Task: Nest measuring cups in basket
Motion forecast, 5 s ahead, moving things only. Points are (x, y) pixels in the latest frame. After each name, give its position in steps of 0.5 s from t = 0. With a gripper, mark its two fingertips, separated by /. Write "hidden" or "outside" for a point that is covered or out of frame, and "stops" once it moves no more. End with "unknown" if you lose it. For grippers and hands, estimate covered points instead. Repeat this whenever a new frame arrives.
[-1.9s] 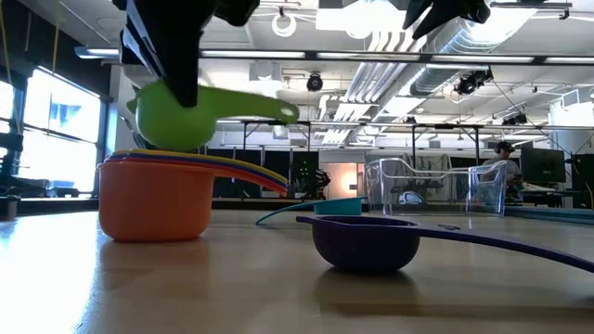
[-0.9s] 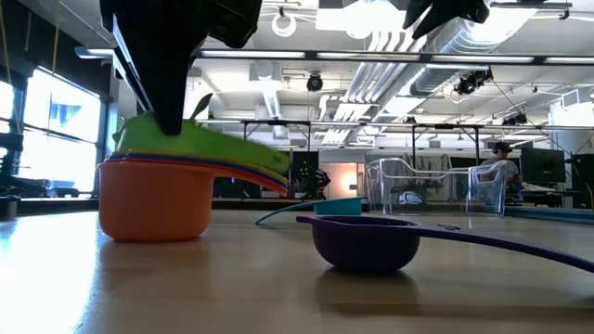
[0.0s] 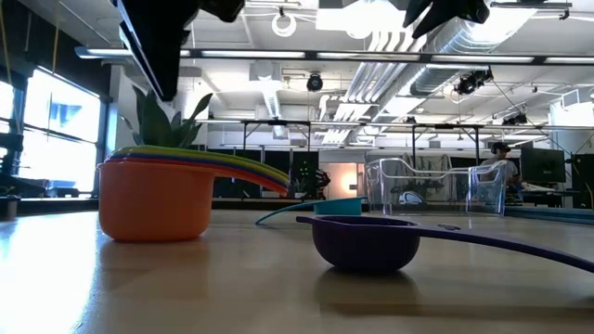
teal measuring cup: (329, 209) (329, 209) (329, 209) (329, 209) (329, 209) (329, 209) (329, 209) (328, 209) (328, 208) (330, 193) (320, 131)
robot's left gripper: (168, 103)/(170, 99) (169, 60)/(169, 57) (150, 27)/(148, 24) (139, 18)/(136, 15) (137, 15)/(133, 12) (137, 15)/(132, 12) (137, 15)/(132, 12) (137, 15)/(132, 12) (137, 15)/(132, 12) (132, 17)/(127, 14) (126, 16)/(122, 12)
robot's right gripper: (402, 30)/(411, 39) (393, 47)/(405, 56) (369, 78)/(385, 87) (335, 117)/(355, 126) (337, 149)/(358, 157) (350, 176)/(371, 182) (348, 192)/(367, 197) (349, 202)/(369, 206) (357, 211)/(363, 212) (364, 193)/(365, 193) (343, 126)/(343, 126)

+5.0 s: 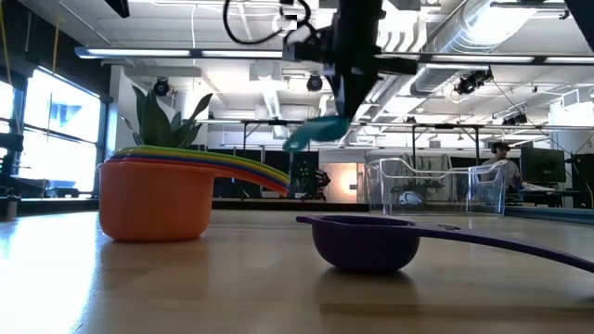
green measuring cup: (184, 165) (184, 165) (184, 165) (184, 165) (184, 165) (184, 165) (184, 165) (200, 164) (229, 164) (241, 164) (241, 164)
teal measuring cup: (320, 131) (280, 80) (248, 45) (267, 66) (304, 62) (340, 46) (343, 35) (344, 38) (345, 32) (337, 35) (327, 73)
orange measuring cup: (165, 198) (165, 198) (165, 198) (165, 198) (165, 198) (165, 198) (165, 198) (184, 199) (218, 201) (231, 201) (231, 201)
red measuring cup: (173, 186) (173, 186) (173, 186) (173, 186) (173, 186) (173, 186) (173, 186) (190, 186) (223, 187) (236, 187) (236, 187)
blue measuring cup: (176, 179) (176, 179) (176, 179) (176, 179) (176, 179) (176, 179) (176, 179) (194, 179) (225, 179) (238, 179) (238, 179)
yellow measuring cup: (180, 172) (180, 172) (180, 172) (180, 172) (180, 172) (180, 172) (180, 172) (197, 172) (227, 172) (239, 172) (239, 172)
robot's left gripper: (126, 16)/(122, 12) (125, 17)/(124, 12) (110, 12)/(114, 6) (94, 14)/(99, 9) (108, 59)/(111, 58) (101, 107)/(105, 107) (86, 183)/(91, 182) (114, 204)/(120, 202) (170, 234)/(178, 231) (135, 167)/(142, 163) (160, 95)/(165, 89)
robot's right gripper: (343, 126)/(343, 126) (289, 81)/(289, 81) (237, 40)/(237, 40) (249, 75)/(249, 75) (306, 83)/(306, 83) (332, 42)/(332, 42) (337, 33)/(337, 33) (337, 35)/(337, 35) (338, 35)/(338, 35) (332, 32)/(332, 32) (318, 75)/(318, 75)

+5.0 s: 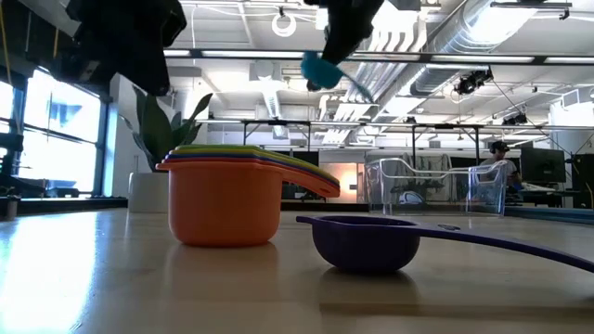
teal measuring cup: (327, 73) (298, 104) (293, 115) (286, 126) (279, 137) (305, 151) (339, 167) (356, 185) (367, 204) (372, 211) (372, 211)
robot's left gripper: (160, 95)/(165, 89) (166, 97)/(170, 92) (166, 97)/(170, 91) (146, 88)/(150, 82) (144, 89)/(149, 83) (143, 91)/(147, 84) stops
robot's right gripper: (318, 75)/(318, 75) (300, 103)/(300, 103) (300, 114)/(300, 114) (280, 98)/(280, 98) (283, 133)/(283, 133) (281, 132)/(281, 132) (323, 156)/(323, 156) (346, 198)/(346, 198) (353, 209)/(352, 209) (361, 203)/(357, 203) (328, 156)/(327, 159)

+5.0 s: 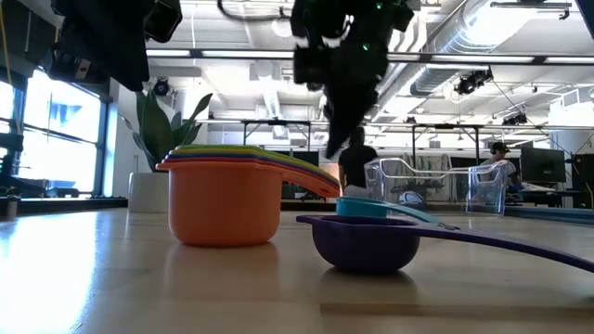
robot's left gripper: (139, 90)/(143, 84) (149, 94)/(154, 88) (156, 96)/(161, 91) stops
robot's right gripper: (328, 156)/(327, 159) (275, 130)/(274, 136) (281, 181)/(281, 184) (303, 188)/(302, 193) (308, 189)/(309, 193) (343, 148)/(344, 152) (369, 170)/(370, 173) (365, 180)/(367, 183) (362, 186)/(365, 189) (365, 208)/(368, 209) (366, 210)/(366, 210)

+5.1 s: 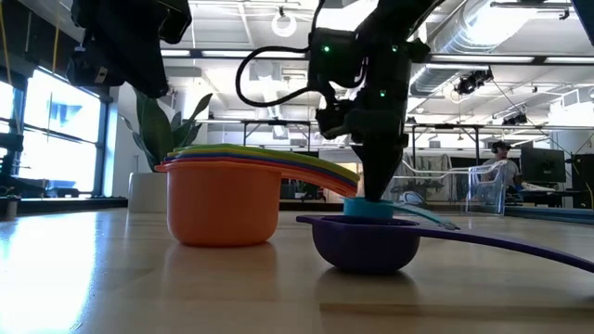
teal measuring cup: (379, 212) (327, 120) (288, 52) (271, 81) (253, 109) (253, 112) (249, 150) (248, 159) stops
robot's left gripper: (159, 97)/(163, 92) (155, 99)/(159, 95) (168, 98)/(172, 94) (174, 105)/(179, 102) (174, 105)/(179, 102) (173, 106)/(177, 102) (173, 106)/(177, 102) (166, 102)/(169, 98) (141, 88)/(142, 84) (126, 81)/(125, 76) (127, 81)/(126, 76)
robot's right gripper: (370, 207)/(370, 207) (325, 127)/(325, 127) (273, 56)/(273, 56) (231, 79)/(231, 79) (226, 110)/(226, 110) (225, 113)/(225, 113) (227, 110)/(222, 114) (275, 88)/(273, 94) (325, 74)/(325, 82) (407, 113)/(406, 122) (467, 147)/(464, 153)

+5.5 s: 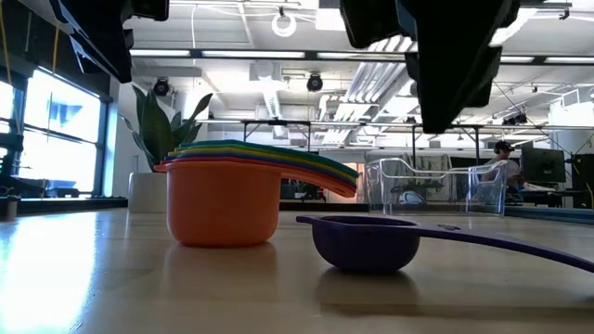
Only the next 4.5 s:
purple measuring cup: (394, 243) (394, 243) (394, 243) (394, 243) (418, 205) (364, 90) (306, 48) (280, 67) (268, 96) (258, 108)
robot's left gripper: (128, 81)/(127, 76) (129, 81)/(128, 76) (129, 81)/(129, 75) (130, 80)/(130, 75) (130, 80)/(129, 75) (133, 81)/(134, 76) (145, 88)/(147, 83) (159, 94)/(163, 90) stops
robot's right gripper: (430, 124)/(432, 135) (373, 122)/(379, 144) (360, 180)/(368, 196) (370, 245)/(378, 253) (386, 248)/(387, 249) (333, 112)/(333, 112) (287, 69)/(287, 69) (257, 82)/(257, 82) (239, 117)/(239, 117) (231, 120)/(231, 121)

